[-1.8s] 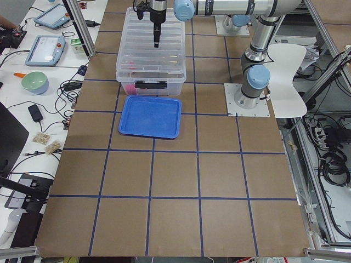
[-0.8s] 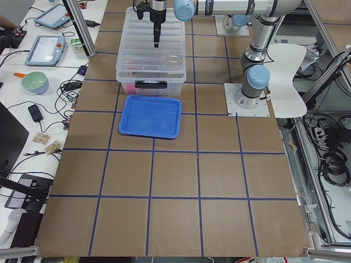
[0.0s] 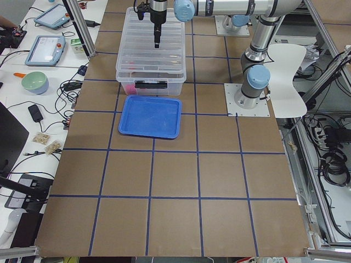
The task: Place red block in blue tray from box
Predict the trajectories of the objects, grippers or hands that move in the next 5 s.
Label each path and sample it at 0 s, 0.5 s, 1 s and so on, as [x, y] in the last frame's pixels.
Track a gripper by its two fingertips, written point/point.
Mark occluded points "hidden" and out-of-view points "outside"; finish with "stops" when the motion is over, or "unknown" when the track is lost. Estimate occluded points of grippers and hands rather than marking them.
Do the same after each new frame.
clear plastic box lid: [152, 41] [152, 40] [152, 40] [152, 38] [153, 33] [153, 29] [153, 25] [154, 21] stops
robot's left gripper: [157, 48]/[158, 38] [157, 48]/[158, 38] [157, 48]/[157, 38] [157, 48]/[157, 38] [156, 48]/[157, 38] [156, 48]/[156, 38] [157, 49]/[158, 39] [156, 50]/[157, 40] [155, 57]/[155, 47] [158, 72]/[157, 62] [158, 77]/[158, 66]
robot's right gripper: [161, 8]/[163, 0] [159, 11]/[161, 3] [159, 10]/[161, 3] [158, 9]/[161, 2] [158, 4]/outside [157, 1]/outside outside outside outside outside outside

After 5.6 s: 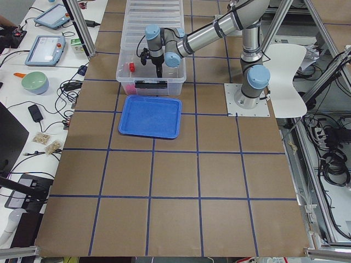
red block: hidden hidden hidden hidden hidden hidden hidden [146, 100] [147, 122] stops
robot's left gripper: [162, 81]/[162, 71] [160, 83]/[160, 73] [157, 85]/[159, 75] [157, 85]/[157, 80] [156, 82]/[156, 78] [152, 70]/[152, 66] [145, 75]/[145, 71] [145, 109]/[145, 104] [147, 124]/[147, 119] [147, 126]/[148, 118] [149, 113]/[151, 99]

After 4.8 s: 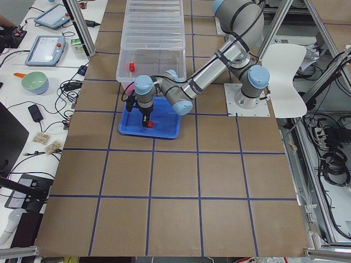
clear plastic box lid: [154, 20] [154, 20] [154, 20] [154, 21] [154, 22] [153, 26] [153, 32] [153, 37] [153, 38] stops
robot's left gripper: [147, 121]/[149, 108] [151, 96]/[153, 83] [156, 69]/[157, 58] [160, 60]/[160, 49] stops
robot's right gripper: outside outside outside outside outside outside [160, 1]/outside [160, 6]/outside [160, 8]/[162, 0] outside outside

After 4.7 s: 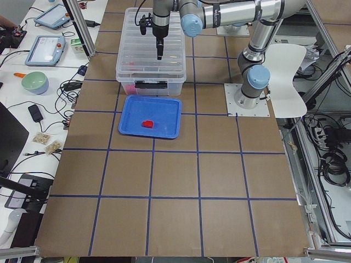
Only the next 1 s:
robot's left gripper: [159, 60]/[159, 48] [160, 56]/[160, 45] [164, 50]/[164, 39]

